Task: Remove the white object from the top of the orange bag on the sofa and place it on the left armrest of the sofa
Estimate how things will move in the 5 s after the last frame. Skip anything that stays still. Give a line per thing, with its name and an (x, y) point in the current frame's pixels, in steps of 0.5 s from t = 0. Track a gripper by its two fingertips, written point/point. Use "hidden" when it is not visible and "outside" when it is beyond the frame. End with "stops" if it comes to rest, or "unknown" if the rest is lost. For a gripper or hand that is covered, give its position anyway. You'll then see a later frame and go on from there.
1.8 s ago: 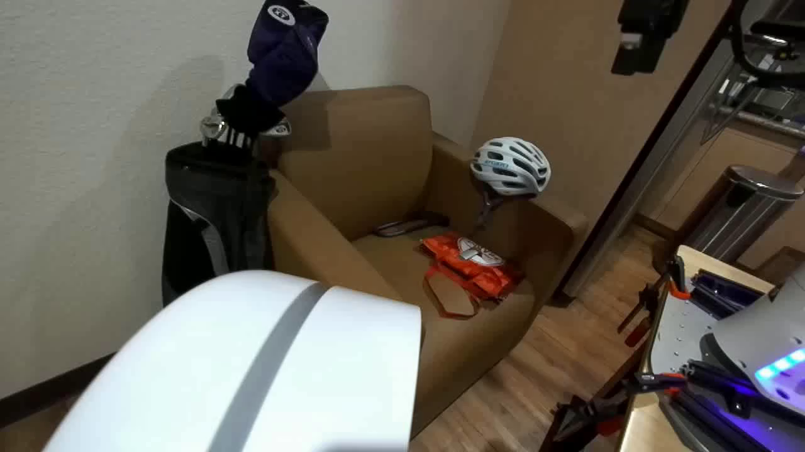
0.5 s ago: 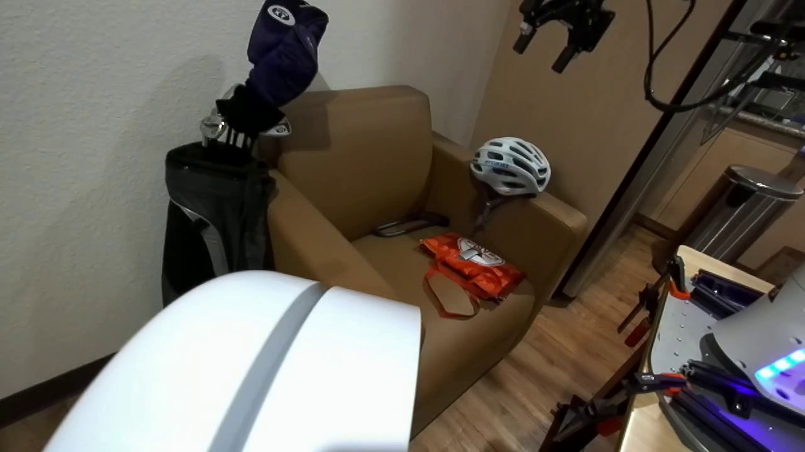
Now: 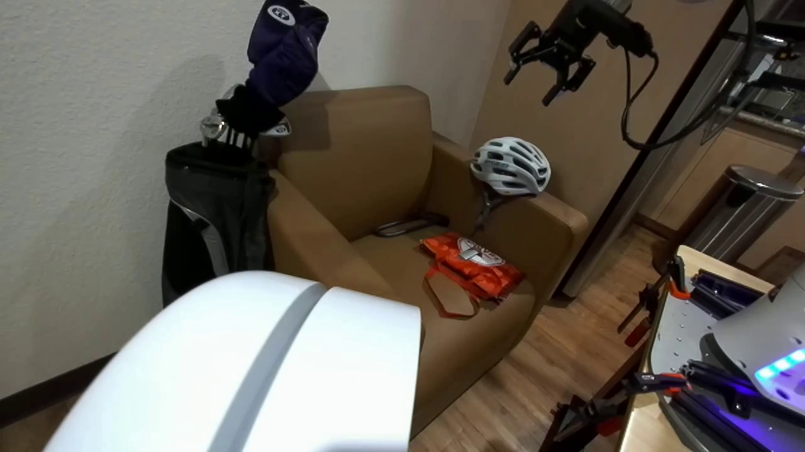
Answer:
gripper: (543, 103)/(507, 84) (537, 107)/(503, 86) (538, 143)/(507, 128) (536, 152)/(505, 138) (529, 188)/(498, 179) (523, 215)/(492, 210) (516, 218)/(486, 211) (506, 244)/(478, 233) (504, 244)/(475, 232) (485, 239)/(459, 226) (492, 251)/(467, 239)

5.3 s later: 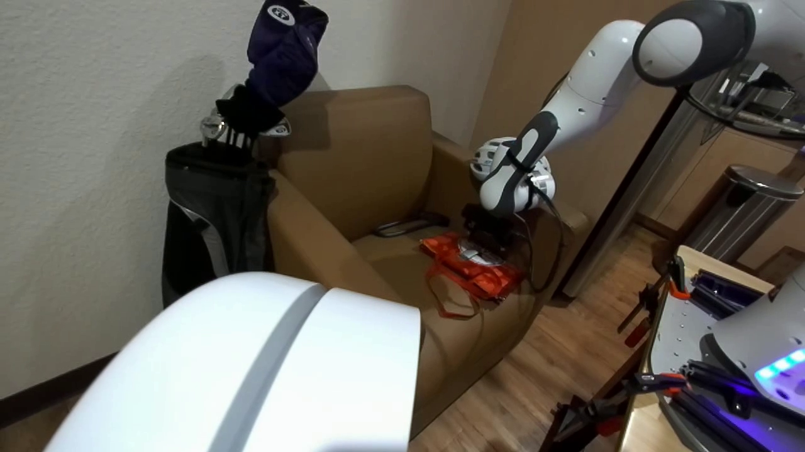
small white packet: (470, 254) (470, 254) (470, 255) (469, 254) (468, 254) (467, 252) (468, 247) (469, 243) (455, 239) (425, 241) (413, 239)
gripper: (497, 254)/(472, 241) (492, 262)/(467, 249) (486, 263)/(461, 251) (479, 260)/(455, 246) (475, 262)/(456, 252) (469, 259)/(460, 254) (469, 258)/(460, 253) (473, 251)/(462, 247) (461, 244)/(449, 240) (425, 249)/(412, 247) (422, 246)/(410, 245)

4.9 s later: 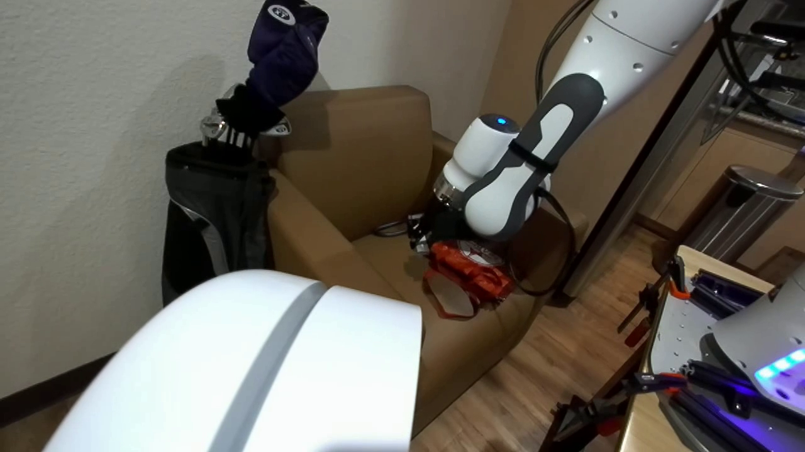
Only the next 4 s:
small white packet: (419, 241) (395, 237) (373, 255) (363, 266) (355, 274) stops
gripper: (425, 247)/(413, 246) (402, 242)/(389, 242) (382, 264)/(369, 266) (377, 271)/(364, 274) (365, 287)/(351, 291) (368, 276)/(353, 280) (371, 276)/(347, 282) (380, 273)/(340, 280) (369, 260)/(329, 264)

